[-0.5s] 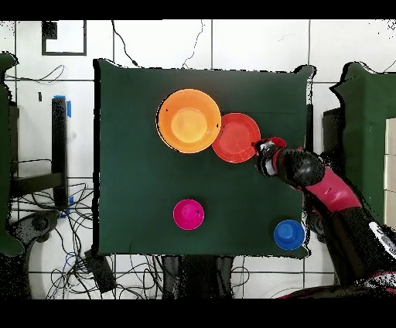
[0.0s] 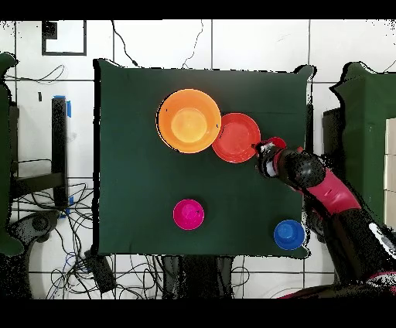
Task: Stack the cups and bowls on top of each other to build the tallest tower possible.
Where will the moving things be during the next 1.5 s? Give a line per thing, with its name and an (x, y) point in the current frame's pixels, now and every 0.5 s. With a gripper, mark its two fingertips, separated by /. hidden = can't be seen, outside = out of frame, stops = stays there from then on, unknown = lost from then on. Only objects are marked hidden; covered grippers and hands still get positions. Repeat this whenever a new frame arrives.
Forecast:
gripper: (256, 147)/(259, 158) (247, 150)/(250, 160) (243, 151)/(243, 152) (247, 147)/(247, 147)

